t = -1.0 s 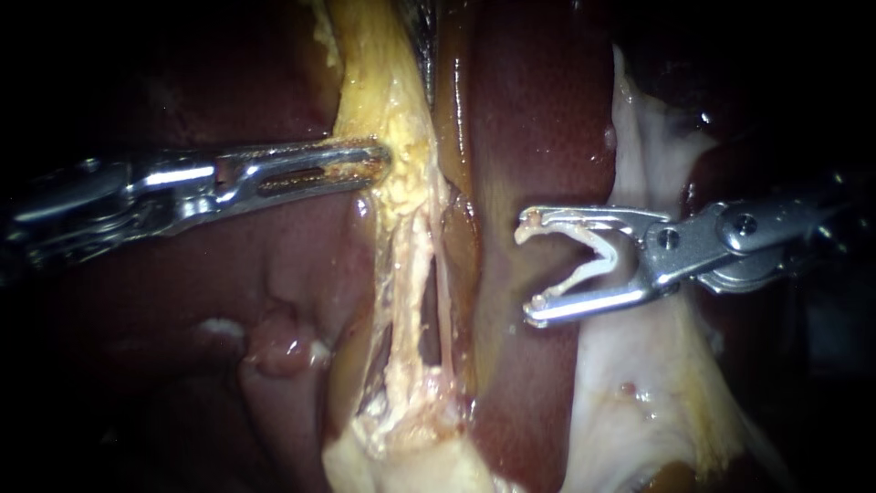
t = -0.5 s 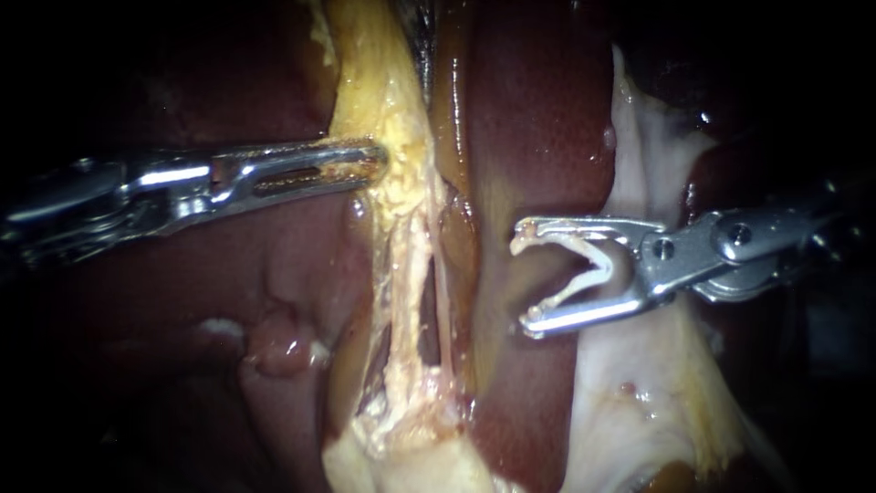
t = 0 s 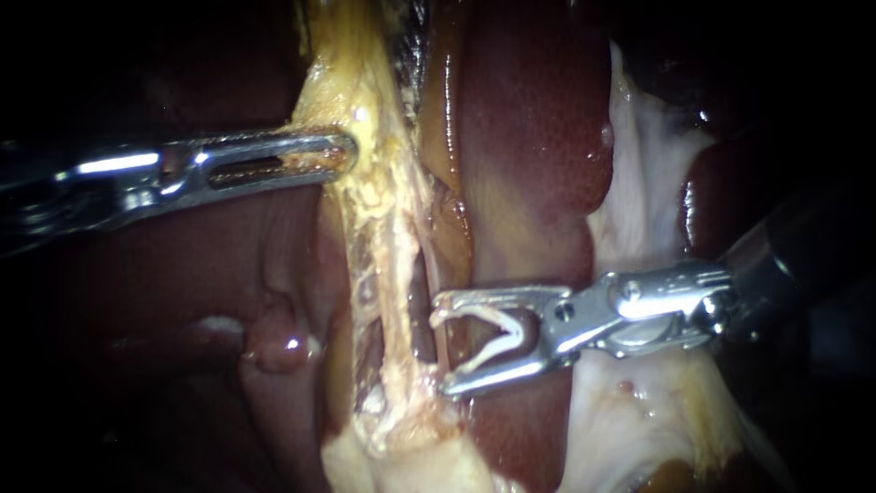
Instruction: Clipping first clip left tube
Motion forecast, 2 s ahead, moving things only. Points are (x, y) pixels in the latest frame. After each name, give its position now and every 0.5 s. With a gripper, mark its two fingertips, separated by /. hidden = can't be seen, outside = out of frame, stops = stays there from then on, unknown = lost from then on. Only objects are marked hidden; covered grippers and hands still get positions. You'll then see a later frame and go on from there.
white surgical clip: (478, 340) (453, 338) (428, 363) (403, 387) (380, 400)
yellow gallbladder with tubes: (372, 173) (360, 175) (354, 174) (349, 173) (346, 173)
left gripper: (357, 153)/(349, 142) (342, 159)/(334, 147) (335, 157)/(326, 145) (327, 155)/(318, 143) (326, 155)/(316, 142)
right gripper: (437, 299)/(445, 388) (413, 303)/(420, 386) (385, 329)/(400, 412) (357, 355)/(380, 438) (334, 370)/(360, 450)

